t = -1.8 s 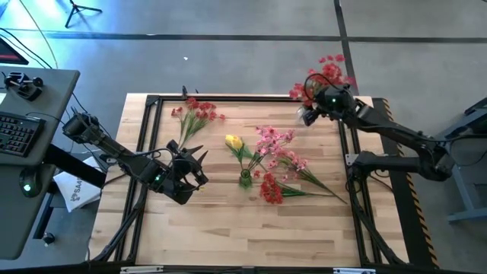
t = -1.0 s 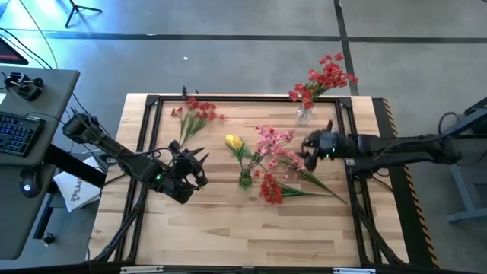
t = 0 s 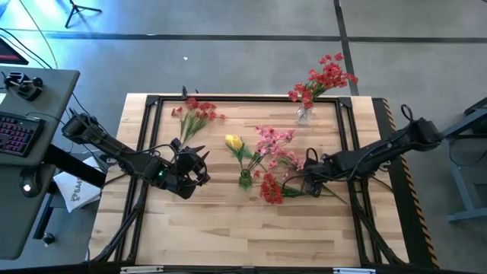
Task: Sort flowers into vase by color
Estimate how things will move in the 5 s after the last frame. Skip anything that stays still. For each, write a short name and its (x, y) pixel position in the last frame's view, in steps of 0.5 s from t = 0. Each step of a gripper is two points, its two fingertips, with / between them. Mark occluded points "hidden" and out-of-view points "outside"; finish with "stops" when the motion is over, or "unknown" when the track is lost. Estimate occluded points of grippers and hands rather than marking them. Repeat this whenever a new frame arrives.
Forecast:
pink flower sprig: (301, 172) (297, 146) (312, 165) (325, 188) (320, 201) (315, 213) (294, 187) (294, 142) (307, 137) (286, 166) (272, 159)
pink flower sprig: (268, 145) (268, 145) (266, 155) (265, 165) (267, 167) (269, 170) (268, 164) (261, 149) (260, 142) (269, 145) (269, 145)
robot's left gripper: (205, 146)/(209, 150) (205, 146)/(209, 151) (205, 147)/(209, 151) (205, 147)/(209, 151) (206, 148)/(209, 153) (206, 148)/(209, 153) (206, 148)/(209, 153) (206, 148)/(209, 153) (206, 147)/(210, 151) (210, 148)/(212, 150) (216, 151)/(216, 151)
robot's right gripper: (311, 181)/(314, 176) (305, 158)/(306, 157) (299, 166)/(299, 166) (301, 184)/(301, 184) (314, 135)/(314, 135) (313, 204)/(313, 204) (286, 199)/(286, 199) (280, 136)/(280, 136) (301, 155)/(301, 155) (274, 180)/(274, 180) (261, 167)/(261, 167)

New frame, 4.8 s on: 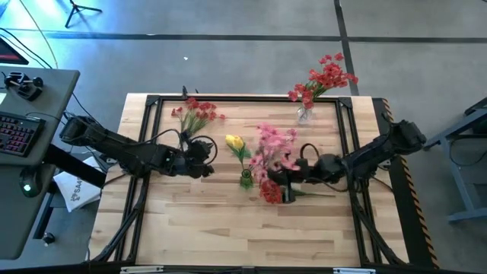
pink flower sprig: (272, 161) (272, 157) (270, 153) (260, 153) (255, 158) (253, 162) (256, 167) (258, 168) stops
pink flower sprig: (269, 145) (269, 145) (268, 145) (266, 144) (268, 144) (271, 146) (277, 147) (278, 145) stops
robot's left gripper: (212, 144)/(212, 144) (228, 155)/(228, 155) (231, 157)/(231, 157) (231, 156)/(231, 157) (231, 156)/(231, 156) (231, 156)/(231, 156) (225, 153)/(225, 153) (223, 152)/(223, 152) (223, 152)/(223, 152) (222, 153)/(222, 153) (219, 156)/(219, 156)
robot's right gripper: (261, 172)/(261, 172) (258, 169)/(258, 169) (259, 161)/(259, 161) (246, 162)/(246, 162) (244, 164)/(244, 164) (243, 171)/(245, 161) (256, 178)/(257, 162) (263, 182)/(263, 166) (277, 184)/(276, 162) (300, 191)/(303, 170) (300, 198)/(304, 185)

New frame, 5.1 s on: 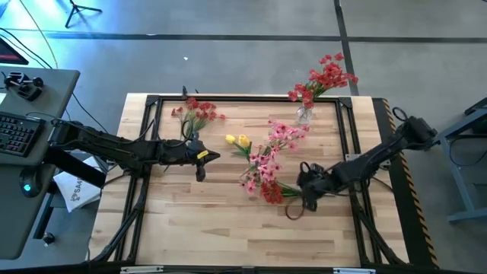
red flower bunch: (285, 190) (289, 182) (300, 157) (315, 111) (327, 88) (324, 83) (318, 87) (315, 90) stops
pink flower sprig: (280, 142) (280, 142) (280, 142) (280, 142) (279, 142) (272, 137) (263, 134) (259, 132) stops
robot's left gripper: (219, 156)/(219, 156) (220, 155)/(220, 155) (220, 155)/(220, 155) (220, 155)/(220, 155) (220, 157)/(220, 157) (219, 154)/(219, 155) (219, 154)/(219, 154) (219, 155)/(219, 155) (219, 155)/(219, 155) (204, 156)/(204, 156) (191, 161)/(191, 161)
robot's right gripper: (300, 196)/(303, 184) (300, 192)/(300, 189) (305, 163)/(306, 162) (310, 123)/(310, 123) (324, 96)/(325, 96) (318, 88)/(319, 88) (308, 95)/(310, 93) (308, 100)/(316, 94) (320, 102)/(331, 94) (310, 130)/(317, 122) (290, 171)/(293, 160)

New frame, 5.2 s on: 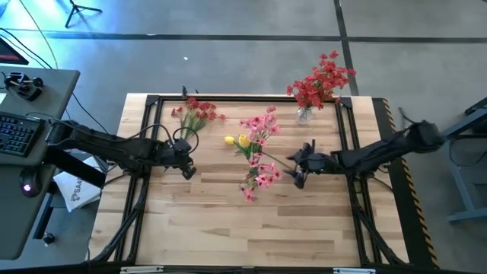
pink flower sprig: (259, 177) (262, 175) (269, 166) (269, 166) (269, 166) (269, 166) (266, 166) (263, 165) (262, 165) (264, 167) (266, 168)
yellow tulip: (252, 150) (252, 150) (258, 147) (280, 144) (302, 171) (323, 199) (284, 204) (244, 209) (228, 214) (227, 212) (230, 190)
pink flower sprig: (259, 132) (256, 132) (243, 131) stops
robot's left gripper: (190, 159)/(191, 160) (212, 149)/(213, 151) (213, 151)/(214, 153) (217, 156)/(218, 158) (220, 160)/(221, 163) (232, 172)/(232, 175) (246, 202)/(246, 208) (246, 200)/(245, 212) (244, 207)/(243, 212) (235, 205)/(235, 205) (235, 180)/(235, 180)
robot's right gripper: (283, 170)/(287, 159) (261, 156)/(263, 150) (270, 150)/(270, 149) (291, 153)/(291, 153) (307, 156)/(307, 156) (316, 189)/(316, 189) (274, 210)/(274, 210) (246, 202)/(246, 202) (244, 200)/(244, 200) (254, 202)/(251, 194) (282, 218)/(277, 207)

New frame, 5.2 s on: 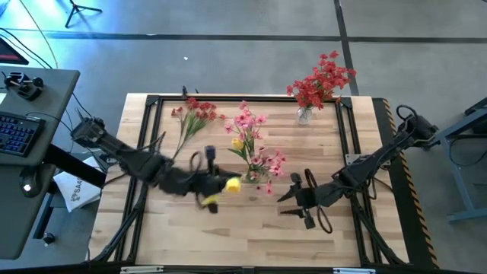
yellow tulip: (234, 183) (248, 167) (246, 166) (244, 165) (243, 164) (250, 162) (244, 165) (240, 167) stops
robot's left gripper: (241, 176)/(241, 176) (251, 165)/(251, 165) (257, 159)/(257, 161) (250, 152)/(250, 161) (246, 154)/(246, 163) (254, 157)/(254, 158) (246, 155)/(246, 162) (218, 161)/(218, 171) (189, 153)/(193, 160) (173, 146)/(180, 150) (173, 150)/(177, 152)
robot's right gripper: (281, 212)/(278, 202) (280, 212)/(277, 202) (277, 209)/(275, 198) (275, 209)/(273, 199) (275, 209)/(273, 199) (275, 209)/(273, 199) (275, 209)/(273, 199) (275, 209)/(273, 199) (275, 204)/(274, 194) (273, 200)/(272, 190) (272, 197)/(271, 187)

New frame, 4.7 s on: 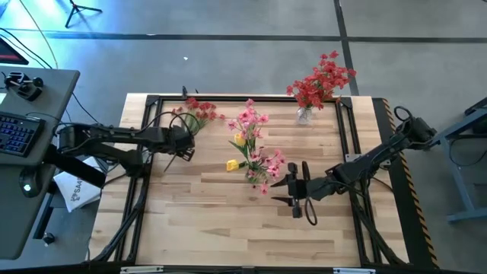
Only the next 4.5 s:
red flower bunch: (193, 124) (194, 123) (220, 91) (251, 105) (287, 131) (299, 130) (312, 110) (334, 90) (325, 91) (320, 88)
robot's left gripper: (174, 145)/(180, 148) (179, 150)/(179, 150) (197, 112)/(197, 112) (220, 132)/(220, 132) (256, 129)/(256, 129) (259, 125)/(259, 125) (249, 110)/(252, 117) (235, 118)/(239, 124) (217, 149)/(220, 156) (206, 140)/(210, 145)
robot's right gripper: (272, 197)/(271, 187) (272, 197)/(271, 187) (271, 199)/(271, 189) (280, 166)/(282, 153) (263, 147)/(265, 123) (261, 142)/(262, 129) (280, 109)/(281, 108) (322, 83)/(322, 83) (313, 109)/(313, 109) (314, 92)/(314, 92)

